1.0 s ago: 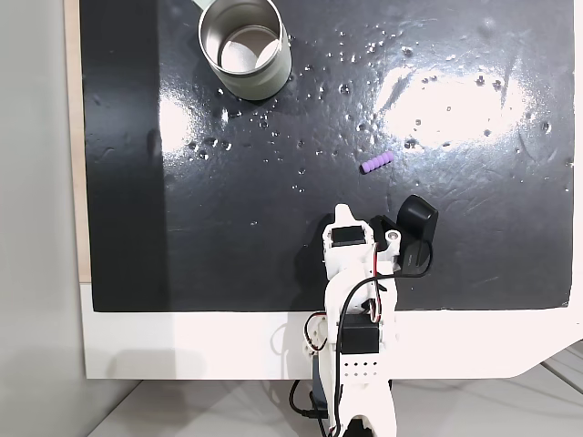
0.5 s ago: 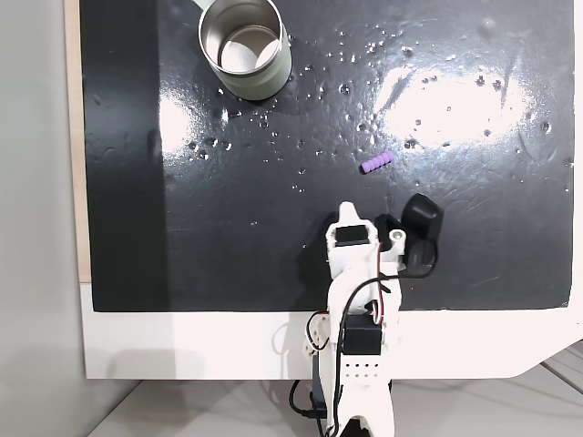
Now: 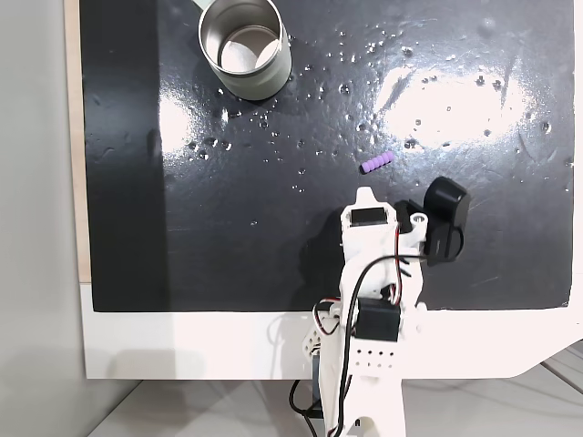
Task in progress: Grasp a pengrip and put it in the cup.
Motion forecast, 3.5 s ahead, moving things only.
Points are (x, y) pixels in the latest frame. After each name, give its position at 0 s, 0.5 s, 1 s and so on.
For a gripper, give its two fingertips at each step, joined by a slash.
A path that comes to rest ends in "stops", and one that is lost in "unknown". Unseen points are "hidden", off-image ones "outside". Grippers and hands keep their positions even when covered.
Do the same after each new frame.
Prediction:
purple pengrip: (377, 162) (377, 162) (377, 162) (371, 155) (338, 122) (305, 88) (269, 54) (230, 21)
gripper: (372, 193)/(372, 190) (388, 179)/(388, 155) (385, 178)/(384, 155) (387, 169)/(386, 166) (379, 155)/(379, 153) (302, 91)/(302, 90) (280, 33)/(280, 32) (226, 18)/(226, 17)

